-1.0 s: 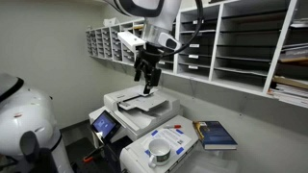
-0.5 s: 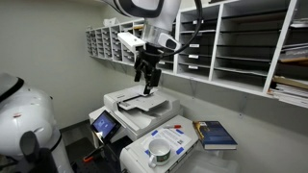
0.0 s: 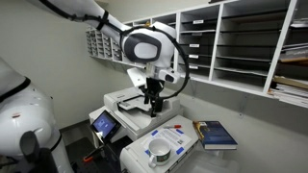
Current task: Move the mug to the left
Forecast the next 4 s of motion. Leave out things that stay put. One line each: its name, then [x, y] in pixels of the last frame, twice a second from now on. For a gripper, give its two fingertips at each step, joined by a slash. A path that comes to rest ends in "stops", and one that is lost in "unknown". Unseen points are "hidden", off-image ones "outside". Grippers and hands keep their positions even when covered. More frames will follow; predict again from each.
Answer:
white and green mug: [159, 152] [159, 152] [159, 152] [159, 152] [160, 153] [160, 153] [152, 142] [149, 142] [148, 142]
gripper: [154, 116]/[147, 104] [153, 138]/[149, 126] [157, 145]/[153, 134] [161, 144]/[157, 135] [160, 144]/[158, 141] [158, 143]/[157, 142] [150, 133]/[150, 132] [147, 133]/[146, 132] [150, 128]/[146, 121]

